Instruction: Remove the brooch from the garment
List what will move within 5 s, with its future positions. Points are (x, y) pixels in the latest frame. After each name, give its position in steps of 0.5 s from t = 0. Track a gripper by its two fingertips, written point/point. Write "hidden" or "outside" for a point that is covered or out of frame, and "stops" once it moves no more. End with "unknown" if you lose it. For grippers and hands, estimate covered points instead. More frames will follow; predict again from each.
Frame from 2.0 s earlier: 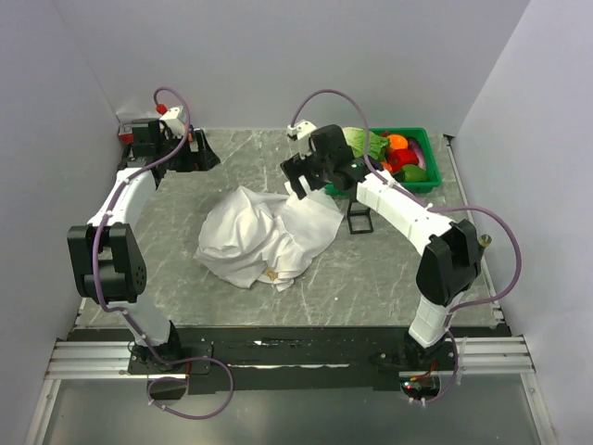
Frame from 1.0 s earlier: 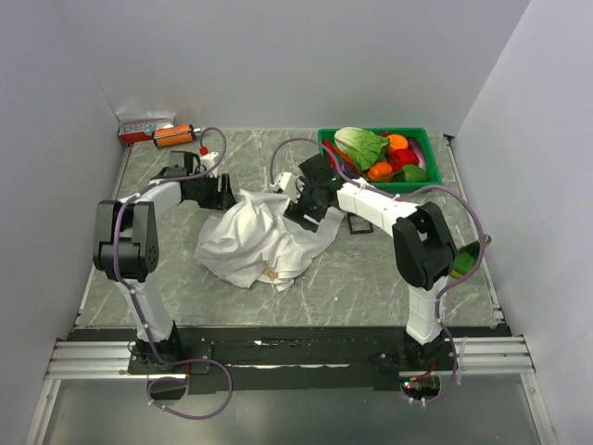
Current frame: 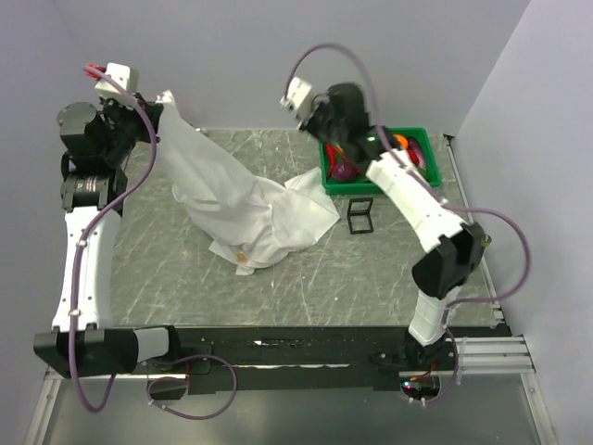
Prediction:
white shirt: (245, 202) (236, 211) (233, 210) (229, 206) (225, 174) (248, 231) (234, 250) (226, 256) (228, 252) (205, 148) (204, 211)
small gold brooch: (242, 257) (236, 254) (236, 254) (251, 246) (297, 172) (310, 246) hidden (313, 271) (314, 270) (284, 143) (296, 199)
robot's left gripper: (161, 105)/(161, 105) (150, 140)/(150, 140) (147, 141)/(147, 141) (142, 141)/(142, 141) (101, 114)/(101, 114) (134, 211)/(147, 213) (139, 212)/(168, 209) (130, 253)/(158, 243) (150, 245)/(150, 245) (58, 132)/(58, 132) (60, 155)/(85, 151)
robot's right gripper: (311, 123)/(311, 123) (293, 209)/(309, 197) (282, 256)/(290, 241) (299, 225)/(299, 225) (311, 115)/(311, 115) (315, 202)/(315, 198) (313, 223)/(331, 207) (310, 228)/(330, 221) (308, 211)/(308, 211) (329, 99)/(329, 99) (305, 119)/(305, 119)

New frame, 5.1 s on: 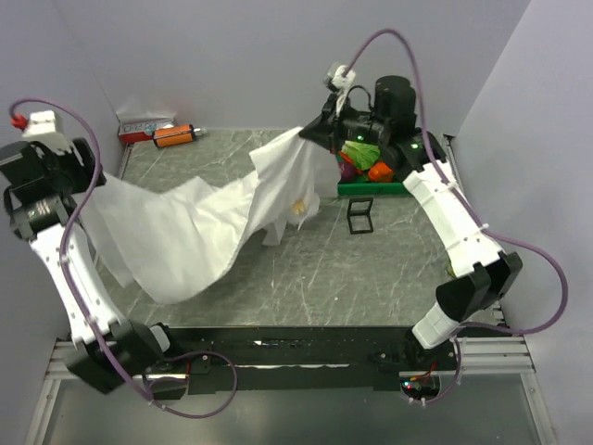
white shirt: (204, 221) (221, 238) (225, 241) (225, 238) (227, 231) (227, 230) (216, 203) (205, 176) (191, 167) (204, 194) (216, 259)
small gold brooch: (298, 208) (300, 225) (299, 227) (299, 223) (301, 208) (301, 207) (295, 193) (289, 178) (284, 177) (306, 209) (294, 242)
robot's left gripper: (70, 170)/(100, 164) (193, 236)/(212, 256) (209, 279)/(221, 306) (210, 294)/(220, 318) (211, 295)/(221, 318) (219, 304)/(225, 317) (216, 286)/(216, 286) (68, 132)/(68, 132) outside outside (130, 212)/(130, 212)
robot's right gripper: (300, 131)/(300, 131) (295, 160)/(295, 160) (296, 156)/(296, 156) (301, 148)/(301, 148) (306, 138)/(306, 138) (306, 138)/(306, 138) (306, 138)/(306, 138) (310, 106)/(310, 106) (317, 73)/(317, 73) (329, 97)/(329, 97) (288, 176)/(288, 176)

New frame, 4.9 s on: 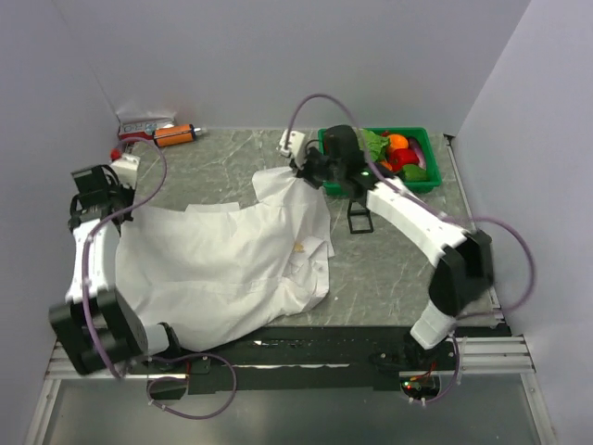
white shirt: (220, 262) (202, 244) stops
small gold brooch: (298, 248) (276, 218) stops
robot's left gripper: (124, 206)/(124, 206) (108, 168)/(111, 168) (171, 167)/(189, 173) (256, 206)/(264, 206) (266, 207)/(273, 205) (267, 209)/(272, 208) (266, 206)/(272, 206) (266, 210)/(271, 210) (266, 203)/(271, 203) (268, 211)/(273, 211) (271, 215)/(271, 215)
robot's right gripper: (294, 171)/(294, 171) (276, 156)/(285, 142) (285, 183)/(288, 173) (286, 206)/(289, 203) (290, 211)/(293, 208) stops

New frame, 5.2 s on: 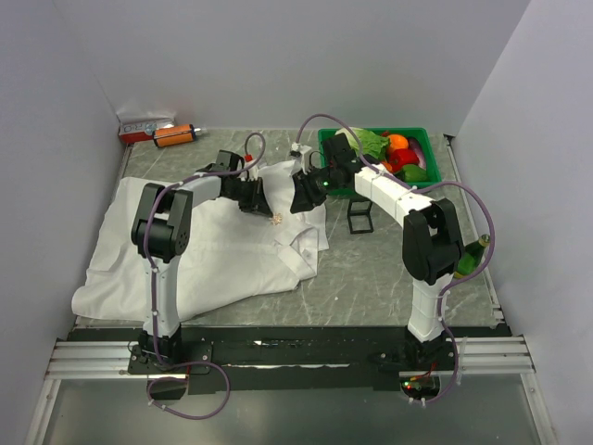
small gold brooch: (276, 219) (275, 212) hidden hidden (274, 233) (273, 233) (276, 231) (277, 228) (278, 223) stops
robot's left gripper: (273, 215)/(273, 215) (274, 201)/(274, 201) (282, 242)/(285, 244) (261, 199)/(270, 201) (258, 216)/(264, 215) (259, 217)/(265, 216) (263, 213)/(269, 212) (268, 214)/(274, 215) (273, 228)/(276, 228) stops
robot's right gripper: (291, 211)/(295, 208) (293, 210)/(298, 206) (308, 219)/(314, 216) (296, 215)/(301, 213) (280, 234)/(285, 235) (277, 233)/(282, 236) (281, 230)/(281, 230) stops

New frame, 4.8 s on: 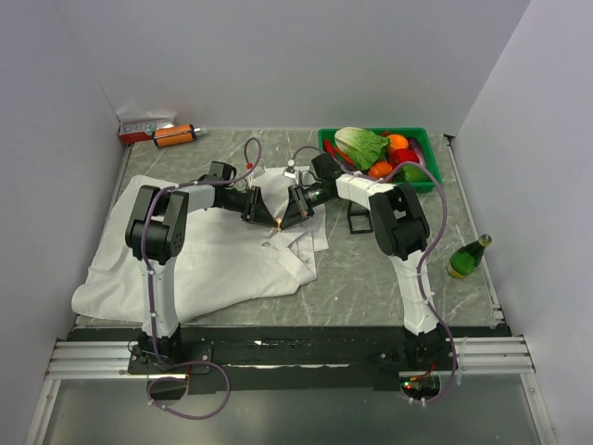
robot's left gripper: (276, 225)/(277, 225) (277, 225)/(279, 225) (278, 225)/(281, 224) (263, 211)/(269, 210) (272, 216)/(277, 218) (280, 223)/(281, 223) (282, 222)/(282, 222) (281, 221)/(283, 223) (271, 209)/(276, 211) (269, 212)/(274, 215) (266, 209)/(272, 212)
robot's right gripper: (280, 228)/(280, 228) (280, 227)/(280, 227) (282, 227)/(282, 227) (277, 226)/(277, 226) (278, 222)/(278, 222) (281, 221)/(281, 221) (282, 224)/(283, 223) (282, 225)/(282, 225) (288, 221)/(288, 221) (285, 220)/(285, 220) (292, 223)/(292, 223)

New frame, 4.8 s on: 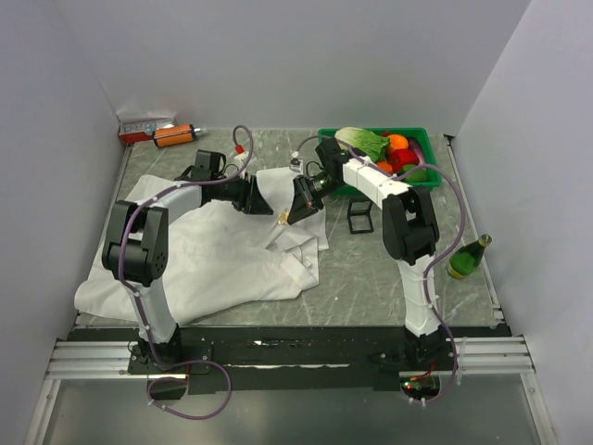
small gold brooch: (284, 218) (293, 223) (303, 228) (326, 232) (341, 239) (345, 252) hidden hidden hidden hidden hidden
robot's left gripper: (267, 208)/(273, 212) (262, 208)/(270, 211) (259, 209)/(267, 215) (259, 209)/(267, 216) (258, 211)/(267, 219) (266, 211)/(273, 218) (264, 211)/(272, 218) (260, 216)/(269, 223) stops
robot's right gripper: (289, 222)/(289, 222) (297, 227)/(297, 227) (308, 233)/(308, 233) (336, 241)/(336, 241) (350, 242)/(350, 242) (348, 256)/(348, 256) (367, 241)/(367, 241) (372, 211)/(372, 211) (368, 212)/(368, 212) (365, 217)/(365, 216) (362, 223)/(364, 217)

